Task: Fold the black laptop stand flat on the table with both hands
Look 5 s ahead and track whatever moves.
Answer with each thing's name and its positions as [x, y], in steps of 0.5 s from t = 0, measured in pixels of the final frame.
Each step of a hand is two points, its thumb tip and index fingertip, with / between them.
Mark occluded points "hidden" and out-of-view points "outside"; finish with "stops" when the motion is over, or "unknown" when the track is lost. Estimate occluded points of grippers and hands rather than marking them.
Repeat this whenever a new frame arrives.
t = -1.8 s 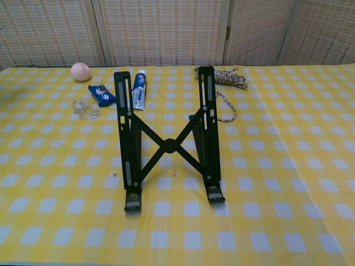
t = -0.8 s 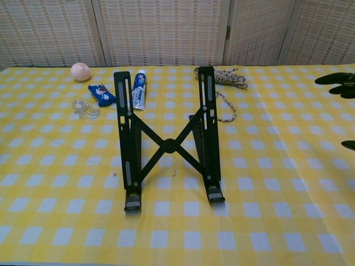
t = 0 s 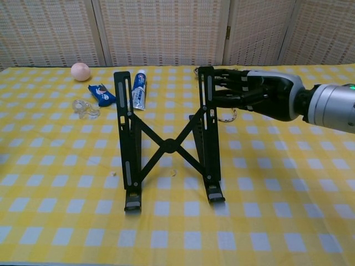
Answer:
black laptop stand: [169, 140] [159, 141] [153, 158] [153, 163] [155, 162] [157, 161] [152, 167] [145, 172] stops
left robot hand: outside outside [0, 163]/[14, 121] [0, 169]/[17, 127] [0, 173]/[20, 131] [0, 176]/[22, 134] [16, 188]/[42, 145] [41, 202]/[71, 159] [64, 196]/[87, 158] [80, 194]/[102, 167] [90, 193]/[111, 171]
right robot hand: [210, 100]/[199, 73] [195, 111]/[179, 77] [225, 165]/[179, 103] [228, 180]/[180, 117] [225, 179]/[183, 128] [222, 175]/[185, 141] [225, 162]/[183, 124] [232, 143]/[183, 94] [247, 136]/[201, 91] [255, 128]/[209, 85] [258, 129]/[212, 86]

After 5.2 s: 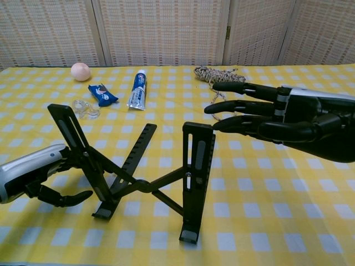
black laptop stand: [145, 172] [145, 173] [145, 174] [146, 175] [146, 175] [150, 165] [161, 172] [161, 177] stops
left robot hand: [93, 192]/[113, 172] [96, 192]/[114, 173] [97, 192]/[115, 175] [95, 194]/[114, 172] [87, 194]/[110, 163] [71, 180]/[93, 139] [70, 160]/[94, 123] [73, 144]/[98, 112] [98, 157]/[126, 116] [116, 159]/[141, 117] [124, 160]/[148, 120]
right robot hand: [258, 130]/[213, 86] [262, 132]/[216, 89] [265, 133]/[218, 89] [250, 153]/[205, 100] [214, 191]/[173, 125] [185, 152]/[164, 95] [212, 60]/[214, 8] [240, 111]/[217, 46] [260, 161]/[219, 99] [243, 173]/[216, 137] [224, 180]/[200, 147]

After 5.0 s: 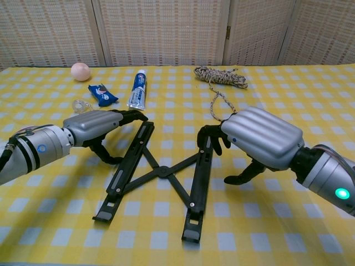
left robot hand: [124, 160]/[148, 120] [125, 160]/[148, 121] [126, 160]/[149, 125] [126, 160]/[148, 127] [128, 161]/[150, 128] [133, 165]/[154, 130] [132, 168]/[153, 127] [109, 157]/[131, 107] [92, 148]/[112, 98] [86, 146]/[104, 96] [85, 147]/[102, 98]
right robot hand: [224, 180]/[200, 147] [218, 187]/[192, 156] [211, 188]/[184, 159] [204, 187]/[177, 158] [196, 186]/[168, 158] [188, 186]/[160, 158] [186, 185]/[155, 152] [194, 188]/[141, 146] [200, 193]/[136, 161] [194, 190]/[134, 167] [190, 188]/[142, 172]

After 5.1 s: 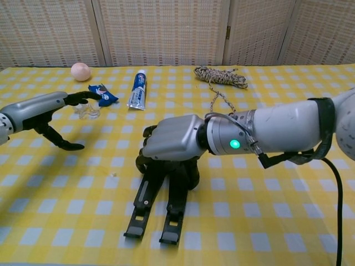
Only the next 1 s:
left robot hand: [84, 147]/[101, 98] [85, 146]/[103, 97] [67, 130]/[84, 78]
right robot hand: [189, 188]/[143, 172] [184, 182]/[153, 168] [191, 158]/[133, 116]

